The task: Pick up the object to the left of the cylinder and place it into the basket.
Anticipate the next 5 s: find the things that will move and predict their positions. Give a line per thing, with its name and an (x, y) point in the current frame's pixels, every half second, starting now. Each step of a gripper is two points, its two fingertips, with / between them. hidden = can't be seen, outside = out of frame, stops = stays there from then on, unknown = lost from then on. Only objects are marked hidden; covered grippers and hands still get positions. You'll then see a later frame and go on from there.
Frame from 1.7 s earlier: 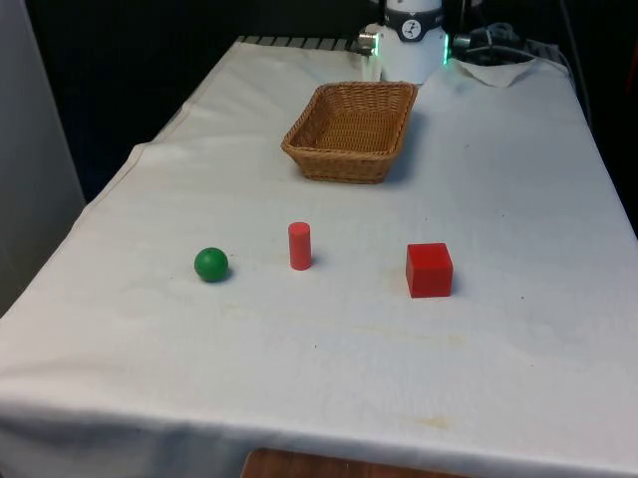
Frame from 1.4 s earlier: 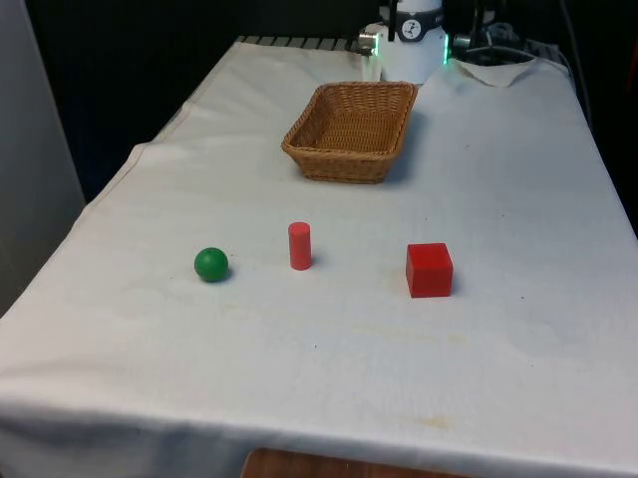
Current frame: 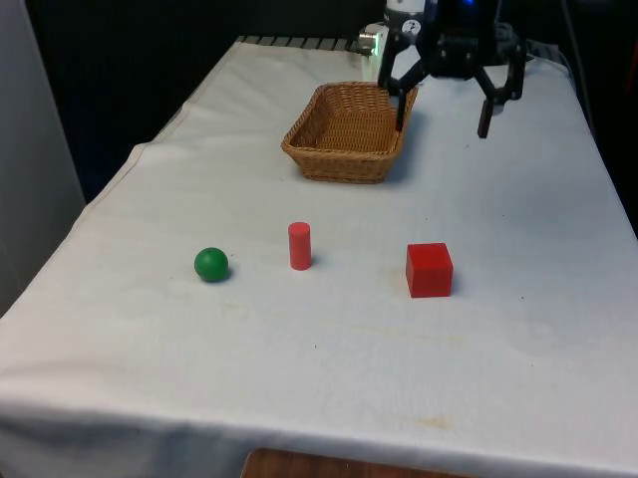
red cube: (430, 270) (430, 270) (430, 270) (430, 270) (430, 270) (430, 270) (429, 262) (428, 253) (430, 225) (424, 195) (417, 171)
black two-finger gripper: (399, 129)/(481, 136) (404, 160)/(485, 164) (407, 191)/(487, 192) (409, 224)/(487, 223) (407, 251)/(481, 249) (393, 268)/(466, 266) (396, 266)/(457, 264) (403, 259)/(451, 257) (407, 232)/(452, 230) (402, 202)/(446, 199) (396, 177)/(440, 174)

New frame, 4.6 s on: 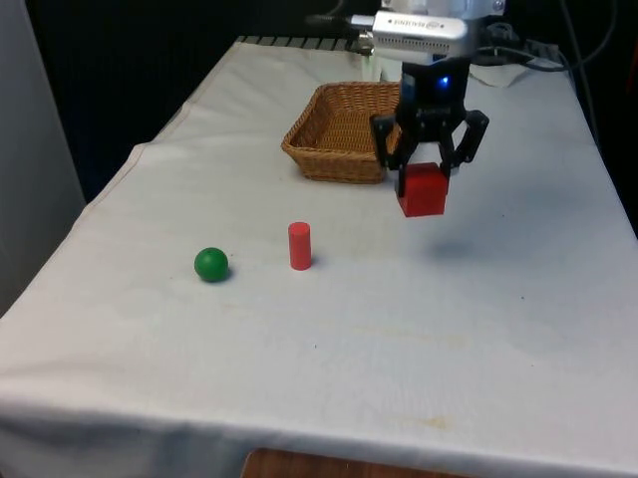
red cube: (423, 189) (416, 166) (412, 144) (407, 124) (399, 112) (392, 102) (383, 95) (369, 104) (354, 120) (346, 127) (338, 135)
black two-finger gripper: (401, 196)/(445, 193) (395, 172)/(439, 169) (392, 150)/(433, 145) (387, 129)/(427, 123) (381, 118)/(417, 111) (374, 108)/(410, 100) (366, 103)/(399, 93) (353, 113)/(384, 101) (339, 126)/(372, 116) (331, 128)/(371, 119) (324, 131)/(370, 123)

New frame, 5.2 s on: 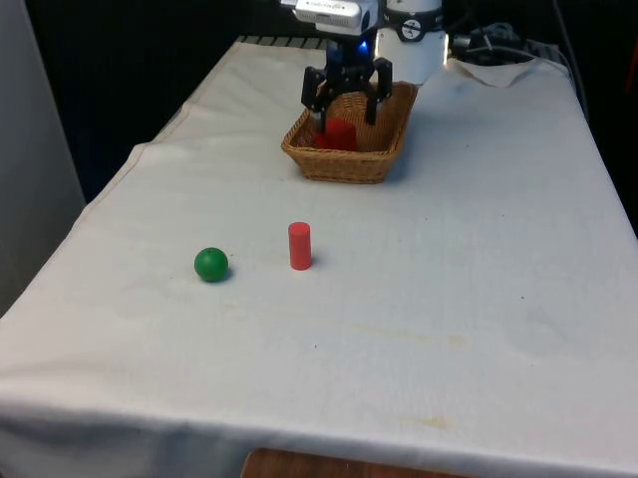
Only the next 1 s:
black two-finger gripper: (321, 132)/(370, 124) (327, 124)/(378, 116) (332, 116)/(385, 110)

